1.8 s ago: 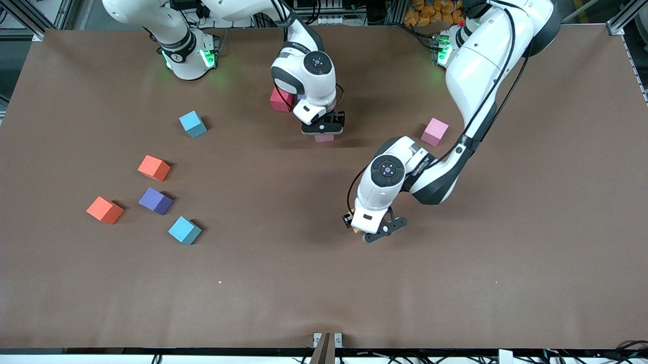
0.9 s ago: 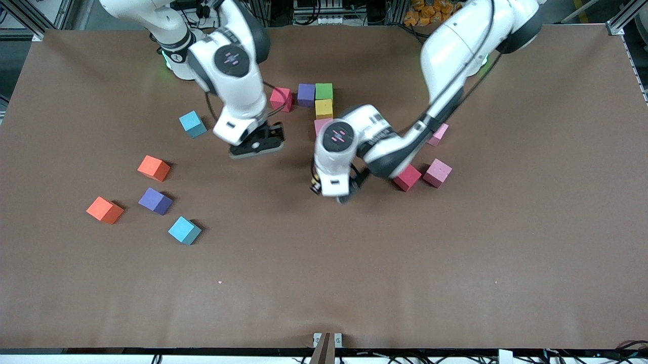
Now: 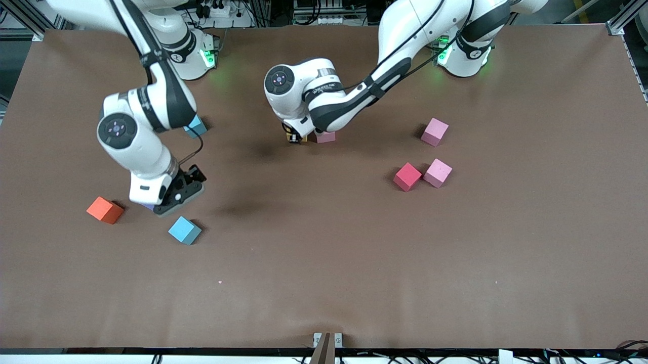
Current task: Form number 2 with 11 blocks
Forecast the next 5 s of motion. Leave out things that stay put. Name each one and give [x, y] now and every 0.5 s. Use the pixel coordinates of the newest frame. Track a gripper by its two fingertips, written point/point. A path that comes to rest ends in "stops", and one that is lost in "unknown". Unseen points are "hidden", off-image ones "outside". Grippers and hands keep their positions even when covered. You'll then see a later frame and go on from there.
light blue block: [184, 231] [186, 232] [187, 232] [187, 233] [187, 234] [188, 234] [195, 224] [214, 198] [232, 172] [252, 146] [264, 130]
robot's left gripper: [299, 139]/[300, 124] [303, 133]/[303, 119] [305, 132]/[306, 118] [307, 137]/[307, 122] [306, 137]/[307, 113] [320, 150]/[319, 124] [352, 169]/[354, 143] [388, 182]/[397, 157] [398, 187]/[411, 165] stops
robot's right gripper: [175, 204]/[199, 189] [159, 242]/[181, 220] [166, 247]/[187, 225] [169, 246]/[188, 223] [174, 244]/[191, 221] [173, 244]/[189, 221] [185, 236]/[194, 222] [197, 217]/[205, 202] [227, 176]/[234, 163] [249, 151]/[257, 139] [263, 133]/[270, 121]

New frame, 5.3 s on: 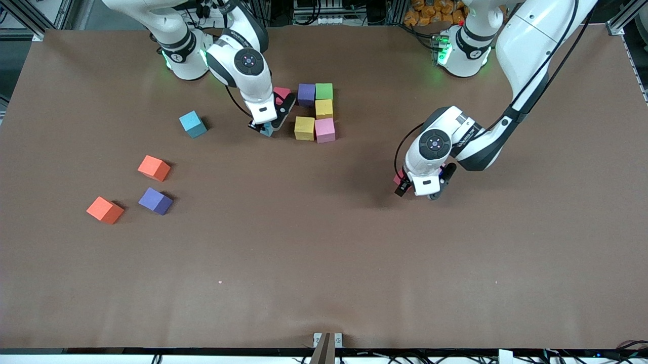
light blue block: [267, 124] [269, 118] [271, 113] [275, 109] [275, 113] [276, 122] [283, 125] stops
robot's right gripper: [261, 129]/[268, 117] [260, 122]/[267, 111] [266, 115]/[274, 104] [269, 111]/[277, 101] [270, 113]/[279, 102] [271, 125]/[278, 113] [279, 130]/[286, 117] [282, 130]/[287, 117] [283, 130]/[288, 118] [283, 133]/[288, 116] [281, 136]/[288, 115]

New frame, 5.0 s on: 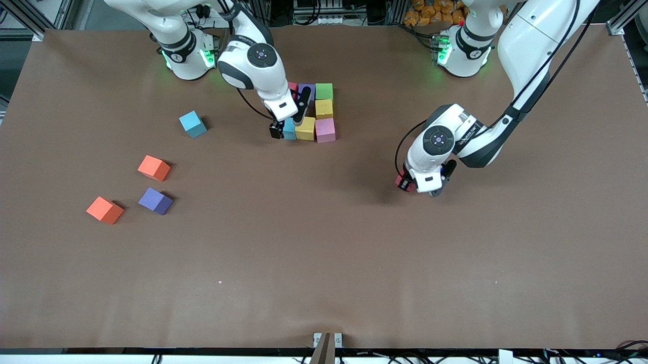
red block: [407, 181] [387, 182] [338, 175] [305, 175] [294, 163] [288, 153] [287, 149] stops
purple block: [155, 201] [155, 201] [155, 201] [155, 201] [156, 202] [157, 203] [158, 203] [158, 203] [162, 207] [197, 197] [241, 181]
robot's left gripper: [403, 185]/[411, 171] [381, 187]/[391, 174] [328, 174]/[344, 167] [294, 174]/[310, 171] [280, 163]/[297, 162] [279, 150]/[295, 150] [280, 146]/[295, 146] [278, 144]/[294, 144] [267, 144]/[293, 144] [319, 186]/[345, 173] [381, 199]/[400, 178]
robot's right gripper: [281, 137]/[288, 116] [240, 156]/[254, 135] [187, 186]/[213, 169] [160, 191]/[188, 177] [147, 199]/[172, 183] [143, 210]/[165, 190] [145, 212]/[163, 191] [145, 212]/[160, 193] [153, 213]/[162, 200] [180, 206]/[191, 194] [231, 184]/[245, 176]

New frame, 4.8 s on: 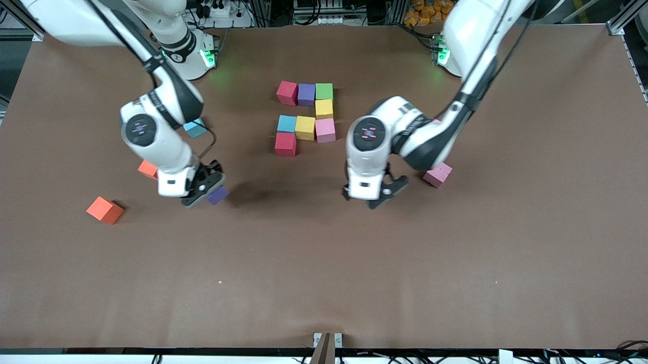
purple block: [215, 192] [261, 172] [281, 164] stops
pink block: [437, 173] [437, 173] [437, 173] [437, 173] [435, 171] [434, 171] [434, 171] [433, 171] [412, 171] [385, 170] [357, 170]
robot's left gripper: [353, 196]/[376, 178] [407, 197]/[421, 174] [429, 196]/[439, 172] [438, 193]/[446, 169] [434, 186]/[442, 163] [434, 185]/[443, 162] [437, 185]/[446, 161] [431, 181]/[440, 159] [432, 181]/[437, 166] [407, 185]/[410, 169] [356, 179]/[357, 163]
robot's right gripper: [206, 196]/[218, 186] [255, 169]/[269, 164] [272, 164]/[286, 161] [276, 161]/[291, 160] [277, 162]/[291, 161] [271, 163]/[293, 162] [266, 169]/[292, 168] [216, 184]/[245, 180] [151, 195]/[181, 185] [117, 194]/[143, 177] [135, 185]/[153, 164]

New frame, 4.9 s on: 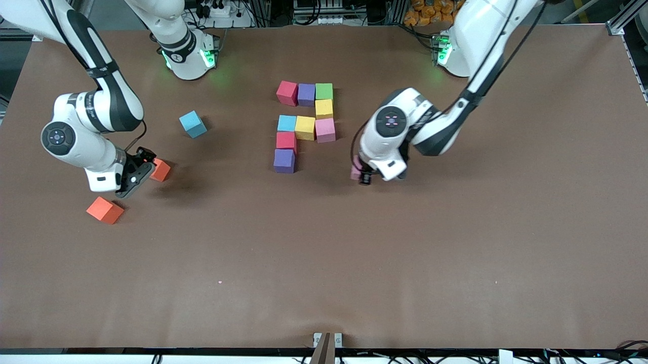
pink block: [361, 170] [330, 169] [315, 168] [307, 168] [304, 167] stops
orange block: [156, 169] [156, 169] [156, 169] [156, 169] [156, 169] [159, 171] [166, 175] [174, 180] [211, 179] [258, 170] [290, 165]
robot's left gripper: [360, 179]/[362, 163] [329, 178]/[329, 162] [314, 177]/[314, 161] [307, 177]/[308, 162] [305, 176]/[305, 161] [302, 174]/[303, 158] [304, 179]/[305, 155] [310, 175]/[312, 150] [339, 165]/[345, 140] [386, 159]/[395, 135] [424, 173]/[433, 148]
robot's right gripper: [134, 185]/[153, 165] [137, 184]/[151, 161] [142, 182]/[155, 160] [143, 181]/[156, 159] [141, 179]/[152, 156] [145, 179]/[157, 156] [150, 179]/[159, 160] [154, 185]/[162, 171] [205, 186]/[215, 171] [252, 177]/[261, 162] [298, 169]/[303, 154]

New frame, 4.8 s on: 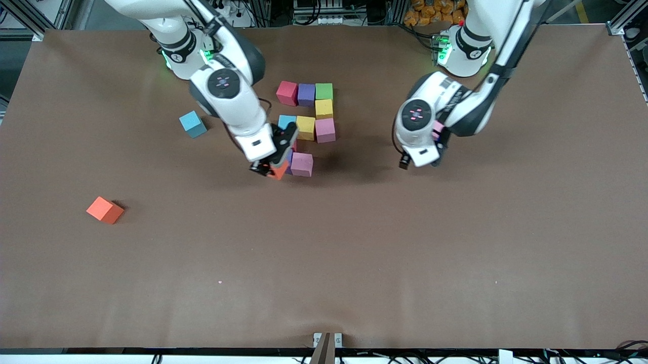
orange block: [276, 167] [303, 164] [323, 163] [324, 166] stops
robot's left gripper: [406, 162]/[415, 138] [435, 184]/[445, 158] [445, 192]/[453, 166] [445, 192]/[453, 165] [445, 192]/[452, 165] [445, 192]/[452, 165] [451, 195]/[462, 168] [466, 198]/[480, 171] [479, 187]/[502, 163] [502, 162]/[537, 148] [517, 137]/[560, 130]
robot's right gripper: [273, 174]/[280, 159] [319, 167]/[323, 152] [325, 168]/[328, 154] [327, 172]/[329, 158] [325, 174]/[327, 159] [324, 174]/[326, 159] [328, 178]/[331, 155] [325, 175]/[330, 151] [254, 160]/[273, 135] [150, 170]/[186, 149] [75, 153]/[119, 142]

